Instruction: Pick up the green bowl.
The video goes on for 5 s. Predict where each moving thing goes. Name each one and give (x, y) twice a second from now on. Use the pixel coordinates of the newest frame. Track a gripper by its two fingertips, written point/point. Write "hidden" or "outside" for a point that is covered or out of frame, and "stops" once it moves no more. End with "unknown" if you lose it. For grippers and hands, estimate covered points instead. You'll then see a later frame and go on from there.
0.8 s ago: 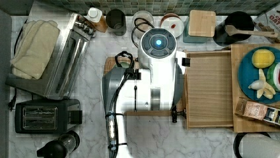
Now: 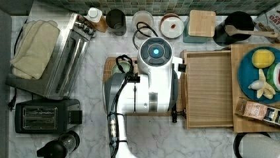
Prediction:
green bowl: (122, 72) (122, 72) hidden hidden hidden hidden (122, 72) (122, 72) (122, 72) (127, 75) (132, 77)
gripper: (146, 77)/(144, 74) (139, 87)/(137, 84) (129, 83)/(124, 72) (124, 87)/(116, 70) (121, 87)/(114, 70) (124, 93)/(117, 77) (125, 95)/(119, 79) (123, 93)/(118, 81) (122, 87)/(120, 84) (123, 89)/(122, 86) (127, 93)/(125, 89)

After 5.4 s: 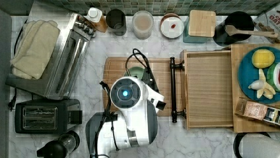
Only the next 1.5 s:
green bowl: (136, 79) (142, 66) (154, 62) (161, 65)
gripper: (137, 96)/(135, 92) (143, 84)/(141, 80) (157, 81)/(156, 77) (163, 82)/(162, 78)

